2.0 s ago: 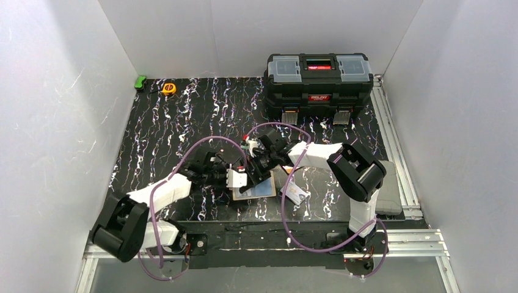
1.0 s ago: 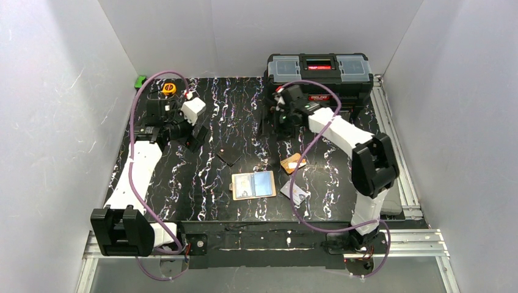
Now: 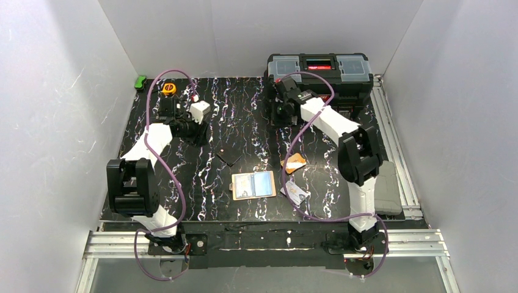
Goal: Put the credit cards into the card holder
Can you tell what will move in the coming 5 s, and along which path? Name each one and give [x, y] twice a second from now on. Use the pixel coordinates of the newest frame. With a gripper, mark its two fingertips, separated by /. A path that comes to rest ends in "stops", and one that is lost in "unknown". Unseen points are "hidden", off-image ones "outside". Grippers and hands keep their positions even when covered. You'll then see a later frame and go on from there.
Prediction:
left gripper: [199, 146]/[206, 142] [207, 152]/[214, 146] [215, 157]/[222, 150] [223, 162]/[230, 154] [227, 162]/[233, 154] [227, 159]/[234, 152] [228, 159]/[236, 151] stops
right gripper: [273, 125]/[283, 127] [261, 132]/[272, 135] [250, 140]/[261, 144] [240, 147]/[250, 151] [240, 148]/[251, 152] [240, 149]/[251, 152] stops

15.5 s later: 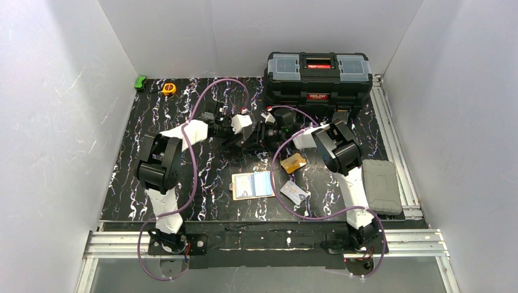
left gripper: [231, 151]/[240, 146] [231, 151]/[241, 146] [232, 152]/[242, 147] [232, 151]/[241, 147] [229, 146]/[236, 142] [225, 144]/[232, 139] [226, 142]/[231, 139] [226, 140]/[231, 137] stops

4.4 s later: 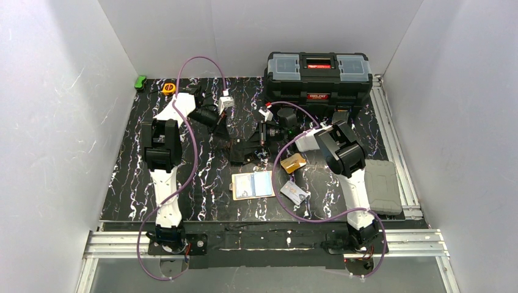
black credit card: [238, 151] [237, 149] [237, 146] [237, 145] [236, 145] [238, 147] [261, 163] [275, 177] stops
left gripper: [227, 141]/[231, 138] [227, 139]/[231, 137] [227, 137]/[231, 135] [227, 137]/[231, 134] [227, 136]/[230, 133] [226, 133]/[230, 132] [231, 173]/[237, 171] [233, 186]/[238, 184] stops
right gripper: [243, 144]/[248, 148] [242, 143]/[248, 148] [241, 139]/[246, 144] [240, 139]/[245, 144] [240, 140]/[243, 144] [241, 141]/[245, 144] [265, 156]/[268, 158] [278, 170]/[281, 172] [279, 172]/[282, 174] stops

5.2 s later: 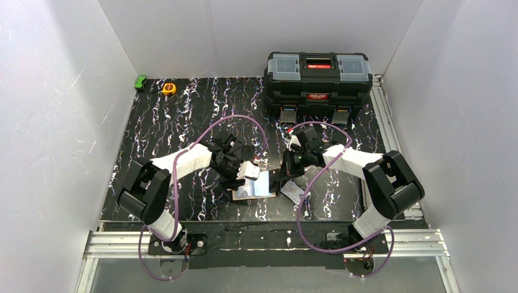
black credit card: [274, 180] [274, 180] [275, 180] [275, 180] [267, 180] [259, 180] [254, 181] [256, 183] [257, 184] stops
left gripper: [231, 189]/[237, 187] [231, 189]/[237, 187] [231, 189]/[237, 187] [232, 188]/[237, 187] [232, 185]/[238, 183] [232, 181]/[239, 180] [231, 177]/[238, 176] [231, 188]/[239, 186] [233, 193]/[239, 188] stops
right gripper: [278, 176]/[282, 178] [278, 176]/[282, 178] [279, 176]/[282, 178] [279, 176]/[282, 178] [271, 175]/[274, 177] [262, 174]/[266, 176] [257, 174]/[261, 176] [258, 175]/[261, 178] [259, 176]/[262, 179] stops

